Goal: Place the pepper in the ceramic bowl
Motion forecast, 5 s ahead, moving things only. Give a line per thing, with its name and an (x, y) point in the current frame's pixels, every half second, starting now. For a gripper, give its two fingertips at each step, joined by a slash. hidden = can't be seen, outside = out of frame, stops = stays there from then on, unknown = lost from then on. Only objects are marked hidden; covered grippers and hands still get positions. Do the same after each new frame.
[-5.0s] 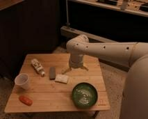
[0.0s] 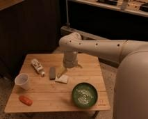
robot's right gripper: (78, 70)/(60, 79) (77, 70)/(59, 79) (76, 70)/(59, 80) (75, 70)/(59, 81) (74, 70)/(58, 82) (73, 70)/(58, 84) (72, 71)/(58, 84) (71, 71)/(57, 85) (70, 71)/(57, 85) (68, 71)/(56, 86) (67, 71)/(56, 86)

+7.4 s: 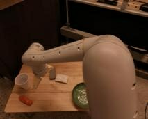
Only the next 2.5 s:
robot's right gripper: (50, 71)/(37, 89) (44, 71)/(32, 89) (45, 72)/(34, 90) (39, 78)/(25, 98) (32, 84)/(16, 105) (30, 91)/(13, 112)

